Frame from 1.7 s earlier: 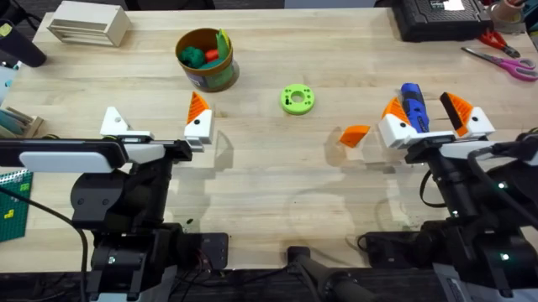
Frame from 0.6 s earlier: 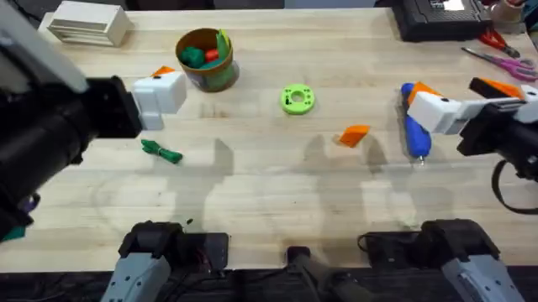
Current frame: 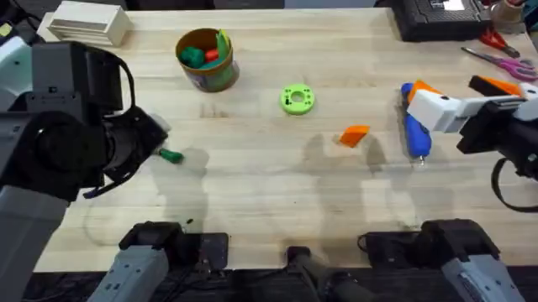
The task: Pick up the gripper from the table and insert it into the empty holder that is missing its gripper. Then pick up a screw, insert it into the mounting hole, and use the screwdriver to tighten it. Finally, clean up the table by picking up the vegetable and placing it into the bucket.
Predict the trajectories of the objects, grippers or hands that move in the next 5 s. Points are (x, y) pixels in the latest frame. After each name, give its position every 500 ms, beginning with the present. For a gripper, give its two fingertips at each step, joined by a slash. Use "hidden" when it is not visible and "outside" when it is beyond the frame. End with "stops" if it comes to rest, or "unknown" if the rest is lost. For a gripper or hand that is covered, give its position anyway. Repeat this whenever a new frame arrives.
left gripper: (113, 124)/(163, 133) (161, 78)/(209, 83) (190, 57)/(244, 66) (189, 74)/(260, 97) (190, 89)/(273, 123) (196, 97)/(273, 128) (201, 106)/(273, 133) stops
right gripper: (418, 81)/(472, 77) (416, 83)/(471, 80) (414, 85)/(470, 81) (414, 85)/(470, 81) (414, 85)/(470, 81) (414, 85)/(470, 81) (414, 85)/(470, 81) (397, 97)/(447, 88) (375, 113)/(419, 96) (357, 131)/(397, 106) (343, 153)/(382, 117)

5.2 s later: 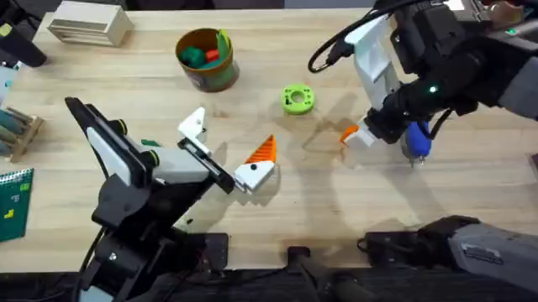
orange gripper finger: (354, 135) (354, 135) (354, 135) (354, 135) (354, 135) (355, 135) (374, 110) (389, 84) (320, 102) (278, 112) (249, 118)
left gripper: (203, 107)/(273, 134) (203, 107)/(273, 134) (203, 107)/(273, 134) (203, 107)/(273, 134) (203, 107)/(273, 134) (203, 107)/(273, 134) (203, 108)/(274, 135) (209, 109)/(278, 141) (221, 113)/(286, 154) (224, 114)/(288, 158) (224, 114)/(288, 158)
right gripper: (343, 148)/(382, 117) (344, 148)/(380, 119) (345, 148)/(379, 121) (348, 147)/(376, 122) (349, 146)/(373, 125) (354, 138)/(363, 131) (372, 112)/(380, 108) (384, 82)/(391, 84) (318, 98)/(323, 105) (279, 107)/(284, 115) (255, 113)/(259, 121)

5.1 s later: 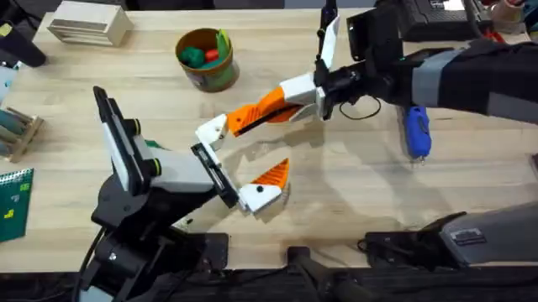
orange gripper finger: (245, 119) (240, 122) (235, 125) (230, 128) (222, 126) (221, 126) (220, 125) (230, 128) stops
left gripper: (224, 114)/(288, 158) (224, 114)/(288, 156) (223, 113)/(287, 155) (220, 112)/(285, 153) (213, 111)/(279, 143) (213, 111)/(279, 143) (211, 110)/(278, 142) (252, 117)/(285, 153) stops
right gripper: (251, 114)/(256, 122) (245, 117)/(249, 125) (239, 118)/(244, 127) (233, 119)/(239, 127) (222, 116)/(229, 125) (220, 116)/(228, 125) (219, 114)/(226, 123) (219, 111)/(236, 117) (236, 78)/(254, 97) (277, 58)/(303, 71) (279, 94)/(300, 90)

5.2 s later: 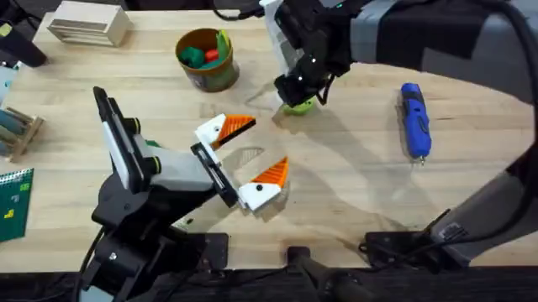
right gripper: (280, 108)/(298, 98) (283, 105)/(292, 100) (285, 103)/(289, 100) (270, 105)/(274, 102) (251, 108)/(255, 104) (233, 112)/(238, 108) (224, 120)/(228, 117) (214, 128)/(219, 125) (214, 129)/(219, 126) (214, 130)/(219, 127) (206, 135)/(226, 119)

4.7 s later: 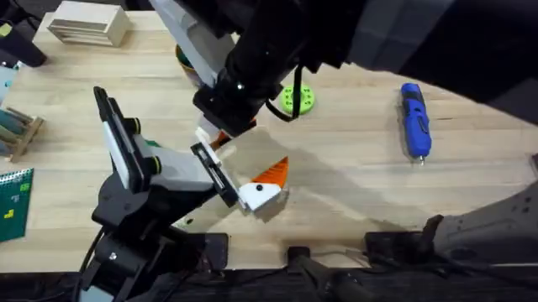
orange gripper finger: (233, 130) (233, 129) (233, 129) (236, 133) (247, 143) stops
small black screw: hidden hidden (216, 128) (219, 133) (229, 146) stops
blue electric screwdriver: (416, 122) (416, 122) (416, 122) (416, 122) (416, 122) (416, 122) (416, 122) (416, 122) (416, 122) (418, 122) (448, 91)
left gripper: (256, 120)/(288, 156) (255, 119)/(288, 156) (255, 119)/(288, 156) (258, 123)/(282, 151) (267, 134)/(269, 136) stops
right gripper: (214, 131)/(219, 128) (200, 138)/(231, 113) (229, 107)/(263, 76) (297, 116)/(333, 85) (336, 107)/(372, 87) (420, 66)/(466, 70) (434, 71)/(481, 74) (406, 99)/(447, 95) (393, 111)/(431, 105) (400, 107)/(423, 103) (436, 69)/(457, 66)

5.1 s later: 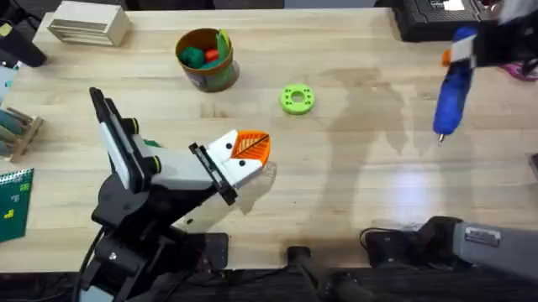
blue electric screwdriver: (455, 83) (472, 51) (388, 46) (278, 48) (225, 54) (208, 64) (211, 66) (211, 67) (210, 66) (211, 74) (211, 76)
right gripper: (445, 60)/(466, 57) (478, 20)/(498, 25) (386, 10)/(404, 12) (263, 8)/(279, 3) (200, 22)/(218, 4) (177, 49)/(198, 10) (180, 55)/(201, 16) (179, 57)/(200, 18) (178, 56)/(199, 17) (180, 62)/(200, 24) (180, 64)/(200, 26)

